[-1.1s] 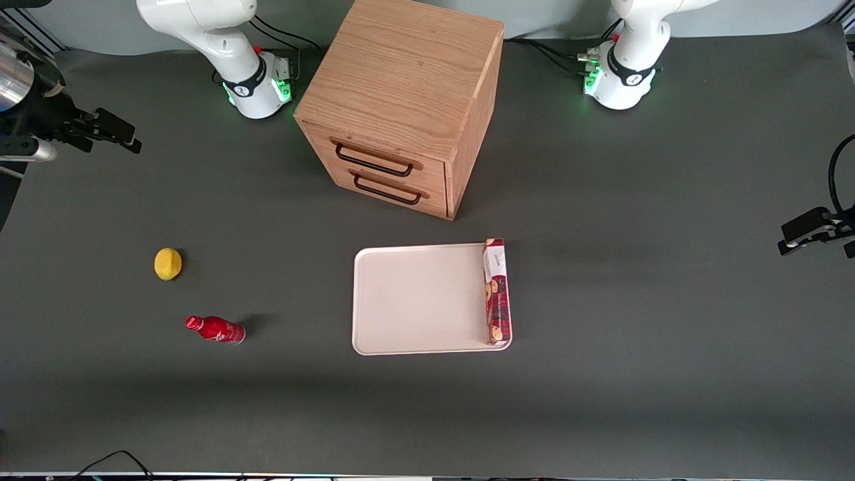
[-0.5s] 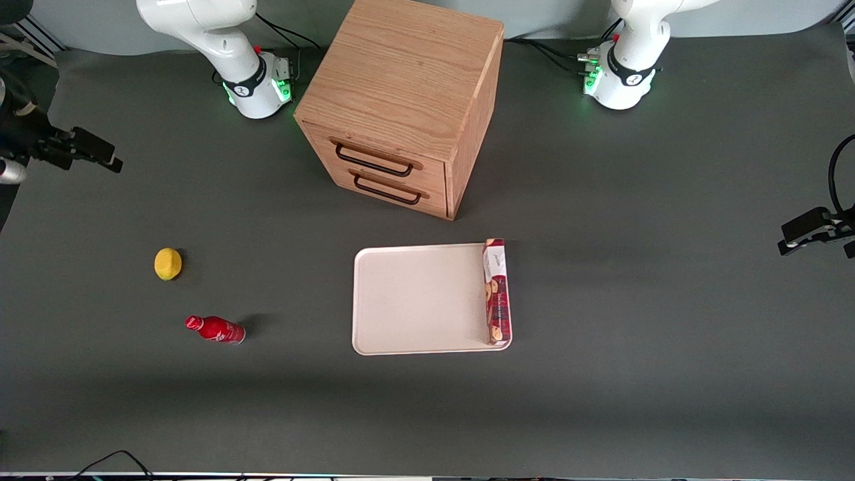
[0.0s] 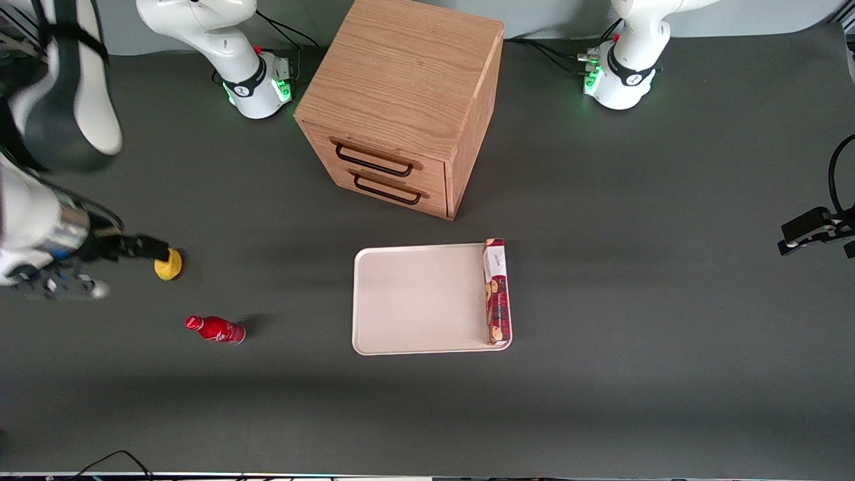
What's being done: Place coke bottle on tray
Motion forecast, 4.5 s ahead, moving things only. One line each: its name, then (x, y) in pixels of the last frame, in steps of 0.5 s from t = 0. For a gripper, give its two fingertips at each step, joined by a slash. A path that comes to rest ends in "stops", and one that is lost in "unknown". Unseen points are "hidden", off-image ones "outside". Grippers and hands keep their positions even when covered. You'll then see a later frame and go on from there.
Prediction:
red coke bottle: (218, 329) (218, 329) (218, 329) (216, 326) (209, 308) (248, 265) (349, 274) (376, 297) stops
gripper: (119, 256)/(166, 257) (153, 316)/(195, 316) (173, 328)/(212, 328) (192, 328)/(206, 328) (179, 308)/(194, 308) (220, 255)/(236, 256) (329, 274)/(343, 279) (357, 297)/(371, 302) (297, 287)/(339, 301) (107, 176)/(162, 186)

